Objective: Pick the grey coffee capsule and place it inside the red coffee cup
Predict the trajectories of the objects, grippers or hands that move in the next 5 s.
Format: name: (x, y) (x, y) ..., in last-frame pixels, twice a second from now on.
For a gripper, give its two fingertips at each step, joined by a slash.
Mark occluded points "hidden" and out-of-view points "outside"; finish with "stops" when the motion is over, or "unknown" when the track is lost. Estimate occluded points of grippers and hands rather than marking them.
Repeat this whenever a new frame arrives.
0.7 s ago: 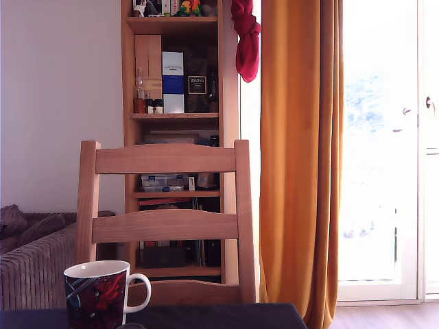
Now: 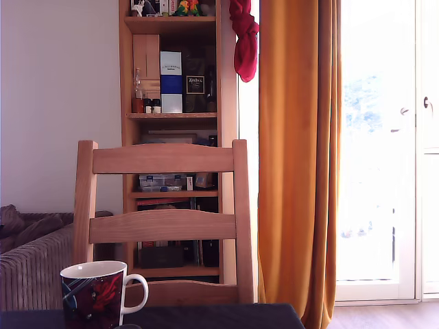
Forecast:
grey coffee capsule: (128, 327) (128, 327) (128, 327) (128, 327) (128, 327) (128, 327) (128, 327) (128, 327) (130, 327) (146, 317) (154, 263)
gripper: outside outside/(0, 128) (28, 189)/(40, 168) (55, 235)/(99, 211) (91, 284)/(145, 268) outside/(154, 323) outside outside outside outside (163, 270)/(186, 262)

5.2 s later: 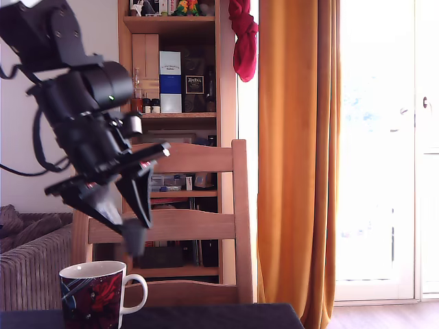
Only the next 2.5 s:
grey coffee capsule: (134, 237) (91, 232) hidden hidden hidden hidden
gripper: (132, 240)/(154, 232) (88, 231)/(110, 226) (75, 238)/(109, 230) (77, 210)/(86, 209) (55, 120)/(56, 120) outside

